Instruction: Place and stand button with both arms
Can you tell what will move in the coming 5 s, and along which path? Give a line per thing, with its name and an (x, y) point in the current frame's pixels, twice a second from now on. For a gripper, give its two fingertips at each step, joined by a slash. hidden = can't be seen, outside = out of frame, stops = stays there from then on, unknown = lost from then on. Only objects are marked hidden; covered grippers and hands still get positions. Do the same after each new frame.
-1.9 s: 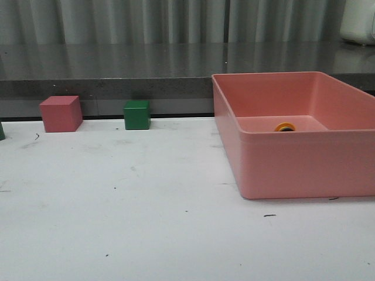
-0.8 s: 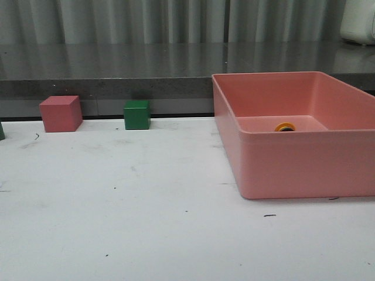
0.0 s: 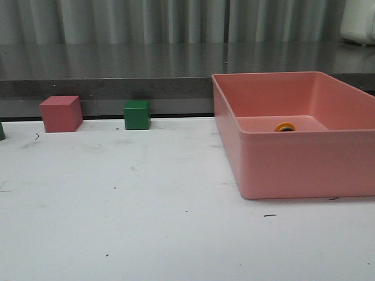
yellow-capped push button: (292, 140) (292, 140) (292, 140) (292, 140) (292, 140) (292, 140) (292, 140) (295, 125) (287, 84) (173, 86) (107, 126)
robot's right gripper: outside outside outside outside (322, 58)/(363, 61) (288, 110)/(324, 110) (276, 143)/(310, 143) (282, 152)/(304, 152) (275, 92)/(298, 92) (159, 83)/(188, 84) (83, 136)/(115, 136)

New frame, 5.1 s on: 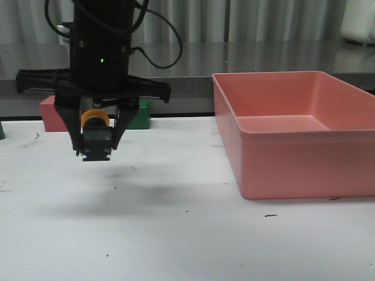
yellow-capped push button: (96, 136) (93, 165) (92, 169) (92, 173) (92, 176) stops
robot's left gripper: outside outside outside outside outside outside outside outside outside outside/(32, 15) (51, 122)/(93, 124)
robot's right gripper: (81, 145)/(111, 145) (77, 172)/(105, 175) (75, 183)/(104, 187) (67, 169)/(106, 172) (73, 20)/(119, 23) outside outside outside stops

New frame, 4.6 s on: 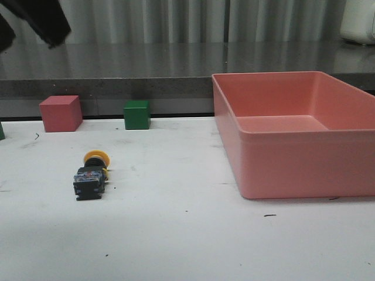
yellow-capped push button: (92, 176) (92, 176) (92, 176) (92, 176) (93, 174) (66, 94) (15, 80) hidden hidden (22, 152) (33, 148)
robot's left gripper: (10, 45)/(53, 41) (56, 129)/(97, 131) (75, 161)/(114, 162) (82, 181)/(117, 182) (93, 178)/(112, 178) (72, 93)/(93, 94) outside/(18, 81) outside outside (18, 143)/(35, 141) (42, 141)/(57, 139)

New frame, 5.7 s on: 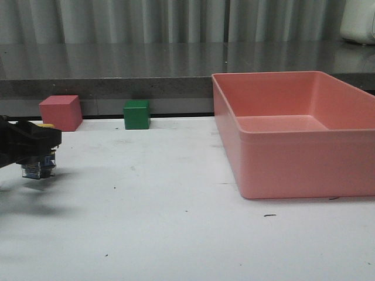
yellow-capped push button: (39, 152) (41, 154) (44, 157) stops
robot's left gripper: (46, 145)/(61, 144) (40, 154)/(63, 153) (14, 158)/(44, 161) outside outside stops

